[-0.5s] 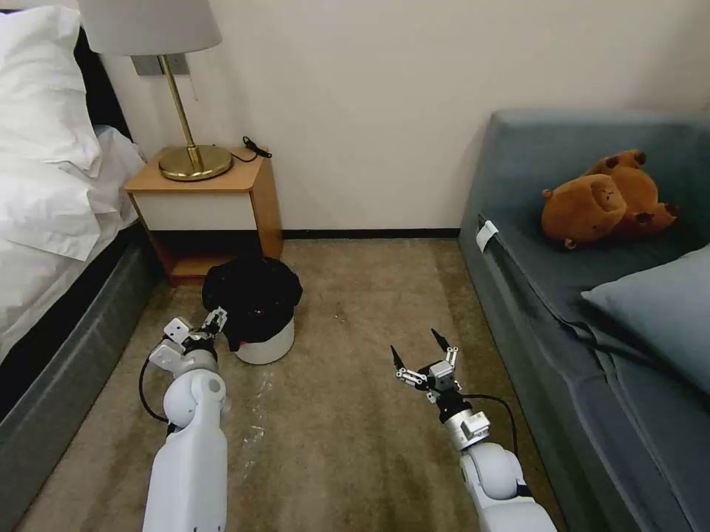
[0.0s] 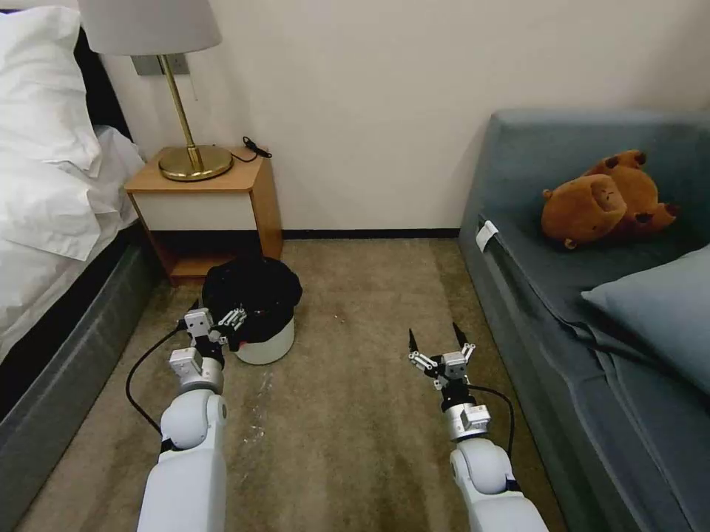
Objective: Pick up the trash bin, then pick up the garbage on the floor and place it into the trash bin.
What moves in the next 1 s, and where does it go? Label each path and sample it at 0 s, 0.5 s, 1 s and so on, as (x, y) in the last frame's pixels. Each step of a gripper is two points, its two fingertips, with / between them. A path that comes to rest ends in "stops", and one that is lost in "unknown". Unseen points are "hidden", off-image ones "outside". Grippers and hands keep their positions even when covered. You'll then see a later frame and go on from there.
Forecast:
robot's left gripper: (196, 305)/(238, 297) (210, 317)/(253, 314) (219, 328)/(261, 326)
robot's right gripper: (454, 326)/(411, 332) (471, 312)/(427, 315) (475, 305)/(431, 306)

